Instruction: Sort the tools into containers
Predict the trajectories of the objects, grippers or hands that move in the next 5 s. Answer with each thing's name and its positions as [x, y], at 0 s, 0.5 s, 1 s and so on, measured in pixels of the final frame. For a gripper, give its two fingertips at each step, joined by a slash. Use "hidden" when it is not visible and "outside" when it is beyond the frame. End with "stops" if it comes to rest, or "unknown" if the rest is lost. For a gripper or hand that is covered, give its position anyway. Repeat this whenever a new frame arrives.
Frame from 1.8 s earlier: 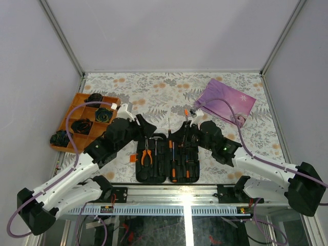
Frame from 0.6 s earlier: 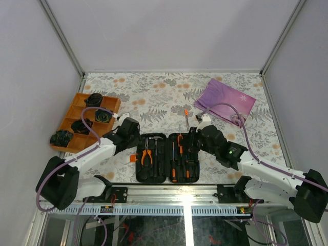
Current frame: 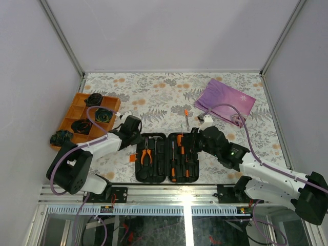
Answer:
small orange and black screwdriver: [182, 140] [185, 143] [187, 146] [191, 146] [195, 148] [195, 151] stops
robot's left gripper: [139, 139]/[141, 138] [137, 139]/[138, 138] [136, 142]/[138, 140] [134, 141]/[141, 137] [133, 134]/[140, 131] [132, 135]/[140, 131] stops
robot's right gripper: [182, 142]/[183, 142] [184, 143]/[185, 143] [186, 146]/[187, 146] [192, 146]/[193, 146] [194, 149]/[196, 148] [195, 152]/[197, 152] [194, 154]/[199, 153] [194, 149]/[196, 149] stops

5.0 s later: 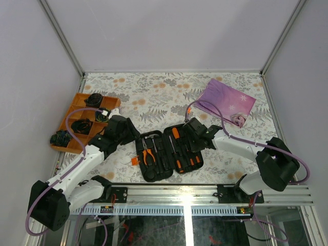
robot's left gripper: [131, 136]/[139, 133] [132, 137]/[139, 134] [133, 139]/[141, 136] [134, 139]/[141, 136] [135, 131]/[145, 127] [135, 129]/[148, 127] [129, 132]/[142, 131] [132, 136]/[145, 136] [131, 140]/[144, 140] stops
robot's right gripper: [194, 149]/[195, 148] [194, 149]/[194, 149] [194, 151]/[194, 151] [194, 149]/[194, 149] [194, 130]/[202, 129] [199, 124]/[208, 124] [187, 115]/[197, 116] [184, 114]/[192, 114] [186, 114]/[191, 114] [190, 112]/[192, 112] [191, 112]/[192, 112]

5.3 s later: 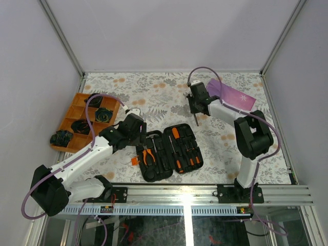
slim metal tool with orange end: [195, 116] [197, 118] [195, 125] [186, 142] [174, 155] [169, 156] [165, 159] [164, 156] stops
robot's right gripper: [193, 109]/[194, 109] [196, 111]/[196, 111] [193, 118]/[194, 118] [183, 135]/[183, 134] [171, 149]/[172, 149] [166, 149]/[166, 148] [163, 152]/[163, 152] [162, 149]/[163, 149] stops

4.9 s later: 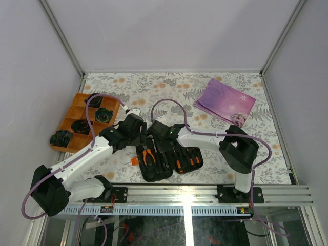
black tool case: [169, 153] [169, 153] [169, 153] [169, 153] [173, 155] [173, 155] [173, 155] [173, 155] [174, 153] [176, 147] [176, 147]
small orange and black screwdriver: [195, 152] [195, 152] [195, 152] [195, 152] [199, 154] [199, 154] [199, 154] [199, 154] [200, 153] [201, 149] [201, 149]
slim metal tool with orange end: [164, 156] [164, 156] [164, 156] [164, 156] [168, 158] [168, 158] [168, 158] [168, 158] [169, 155] [170, 150] [170, 150]
robot's left gripper: [130, 139]/[144, 140] [130, 139]/[144, 140] [130, 139]/[144, 140] [130, 139]/[144, 140] [130, 139]/[144, 139] [130, 138]/[145, 138] [137, 145]/[150, 143] [139, 151]/[149, 148] [143, 146]/[150, 144] [144, 138]/[153, 135] [143, 144]/[153, 142]
robot's right gripper: [162, 149]/[163, 149] [162, 149]/[163, 149] [163, 150]/[164, 150] [164, 152]/[165, 151] [165, 154]/[168, 153] [169, 151]/[175, 149] [200, 142]/[208, 141] [198, 146]/[202, 145] [199, 144]/[201, 144] [201, 140]/[205, 141] [199, 139]/[205, 139]

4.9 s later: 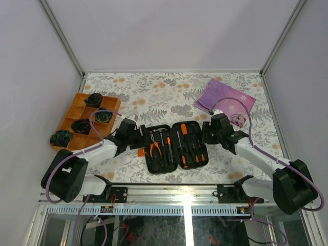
black tool case: [176, 147] [177, 147] [179, 148] [180, 148] [182, 148] [183, 147] [184, 147] [184, 147] [184, 147] [183, 146] [181, 145]
small orange and black screwdriver: [201, 149] [203, 149] [204, 149] [206, 149] [207, 149] [208, 149] [209, 149] [209, 149] [209, 149] [208, 147] [204, 145]
slim metal tool with orange end: [170, 150] [172, 150] [174, 150] [175, 150] stops
robot's left gripper: [143, 144]/[152, 141] [147, 144]/[152, 143] [149, 145]/[152, 144] [149, 143]/[151, 142] [151, 143]/[152, 143] [152, 143]/[154, 142] [151, 141]/[153, 141] [149, 144]/[153, 142] [152, 142]/[155, 142] stops
robot's right gripper: [199, 139]/[205, 139] [201, 141]/[206, 141] [203, 141]/[207, 141] [203, 140]/[208, 141] [210, 136]/[216, 137] [212, 138]/[218, 139] [213, 138]/[219, 139] [215, 138]/[221, 140] [212, 139]/[218, 140] [210, 140]/[214, 140] [207, 130]/[210, 130]

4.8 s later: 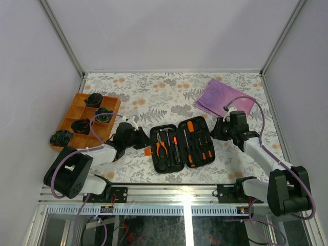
black tool case: [182, 145] [179, 144] [175, 144] [172, 145] [170, 148] stops
small orange and black screwdriver: [208, 146] [197, 144] hidden hidden hidden hidden hidden hidden hidden hidden hidden
robot's left gripper: [152, 142]/[154, 141] [153, 142]/[155, 141] [152, 142]/[158, 140] [141, 137]/[151, 133] [137, 140]/[150, 134] [137, 144]/[150, 138] [141, 151]/[154, 144] [146, 153]/[159, 145] [149, 154]/[161, 146] [149, 152]/[160, 146] [151, 151]/[156, 148]
robot's right gripper: [209, 134]/[212, 134] [199, 126]/[202, 126] [184, 130]/[186, 130] [174, 133]/[177, 133] [172, 129]/[182, 127] [173, 140]/[184, 139] [172, 147]/[182, 146] [173, 146]/[182, 145] stops

